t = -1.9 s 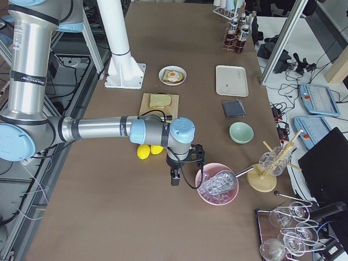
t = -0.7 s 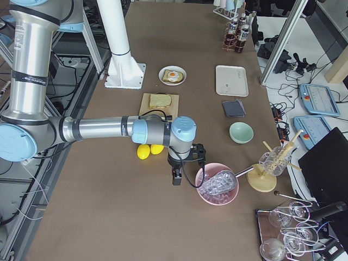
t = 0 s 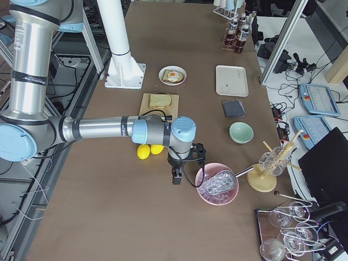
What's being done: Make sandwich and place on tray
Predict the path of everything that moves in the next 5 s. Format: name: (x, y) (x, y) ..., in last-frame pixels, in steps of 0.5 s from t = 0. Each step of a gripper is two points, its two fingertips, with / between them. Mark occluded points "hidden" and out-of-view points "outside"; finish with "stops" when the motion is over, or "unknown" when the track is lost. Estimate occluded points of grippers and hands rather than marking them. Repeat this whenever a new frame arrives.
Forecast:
robot's right gripper: (173, 163)/(175, 181) (175, 158)/(178, 176) (178, 145)/(184, 162) (176, 129)/(182, 144) (173, 111)/(177, 125) (171, 95)/(171, 108) (166, 95)/(166, 105) (164, 99)/(164, 107) (163, 101)/(163, 108) (162, 103)/(162, 109) (161, 104)/(161, 109)

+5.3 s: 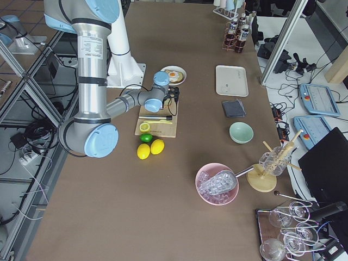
plain bread slice: (160, 101) hidden hidden hidden (170, 79) (171, 77) (172, 76) (172, 75) stops
robot's left gripper: outside outside outside outside outside outside outside outside outside (191, 9)/(191, 12) (188, 26)/(187, 29)
robot's right gripper: (161, 104)/(161, 107) (163, 100)/(163, 101) (167, 88)/(167, 89) (169, 80)/(169, 81) (170, 76)/(169, 77) (171, 75)/(171, 76) (172, 75)/(172, 76) (173, 73)/(172, 78) (175, 69)/(173, 81) (179, 76)/(177, 88) (183, 83)/(181, 96)

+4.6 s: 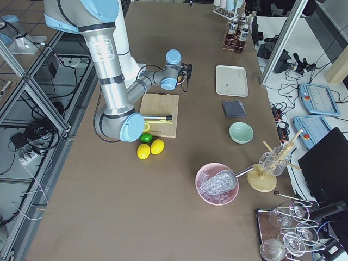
plain bread slice: (172, 72) (172, 72) (172, 72) (172, 72) (172, 72) (172, 72) (174, 72) (179, 71) (196, 69) (211, 68) (226, 69)
round white plate: (172, 76) (172, 76) (172, 76) (172, 76) (172, 76) (172, 76) (174, 75) (179, 75) (196, 73) (210, 72) (225, 72)
bread slice with fried egg: (173, 76) (173, 76) (173, 76) (173, 76) (173, 76) (173, 76) (174, 76) (179, 75) (196, 73) (211, 72) (226, 72)
robot's left gripper: (191, 11)/(191, 14) (188, 29)/(187, 32) (180, 46)/(179, 50) (176, 57)/(174, 61) (175, 63)/(174, 66) (174, 67)/(173, 69) (173, 68)/(173, 68) (176, 66)/(176, 66) (192, 65)/(192, 65) (213, 63)/(213, 64) (224, 64)/(224, 64)
robot's right gripper: (180, 77)/(177, 89) (184, 85)/(181, 98) (186, 98)/(184, 112) (183, 112)/(183, 127) (181, 116)/(181, 131) (181, 117)/(181, 132) stops

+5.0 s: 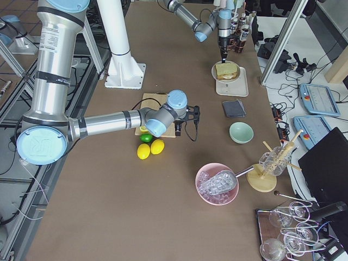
plain bread slice: (226, 69) (228, 70) (230, 72) (231, 74) stops
round white plate: (226, 72) (227, 73) (229, 75) (231, 77) stops
bread slice with fried egg: (226, 72) (228, 74) (230, 76) (231, 77) stops
robot's left gripper: (224, 64)/(224, 64) (227, 65)/(227, 65) (227, 66)/(228, 66) (227, 68)/(227, 68) (227, 67)/(227, 68) (225, 63)/(226, 66) (216, 49)/(216, 52) (210, 30)/(208, 34) (203, 11)/(201, 15) outside outside
robot's right gripper: (179, 117)/(178, 132) (179, 118)/(178, 133) (179, 118)/(179, 132) (179, 117)/(179, 132) (179, 118)/(178, 133) (178, 118)/(178, 133) (179, 120)/(179, 135) (181, 130)/(183, 145) (180, 149)/(184, 166) (174, 160)/(179, 178) (172, 163)/(177, 181)

